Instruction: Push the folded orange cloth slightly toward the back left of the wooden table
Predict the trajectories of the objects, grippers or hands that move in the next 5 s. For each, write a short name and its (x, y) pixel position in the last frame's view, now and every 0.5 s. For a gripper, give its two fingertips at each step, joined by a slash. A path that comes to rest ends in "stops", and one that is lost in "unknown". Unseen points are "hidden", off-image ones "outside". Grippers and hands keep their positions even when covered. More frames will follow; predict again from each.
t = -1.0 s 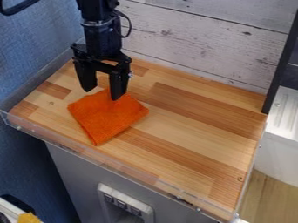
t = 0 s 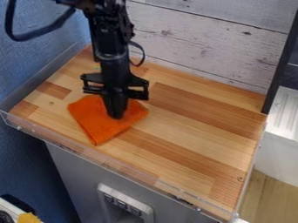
folded orange cloth: (108, 115) (108, 115) (107, 112) (106, 106) (106, 104) stops
black robot gripper: (114, 117)/(119, 118) (111, 125)/(116, 126) (108, 125)/(113, 125) (105, 119)/(109, 120) (108, 112)/(120, 115) (118, 99)/(146, 108) (139, 94)/(170, 105) (156, 91)/(190, 102) (164, 84)/(200, 94) (168, 81)/(204, 92) (168, 83)/(204, 95)

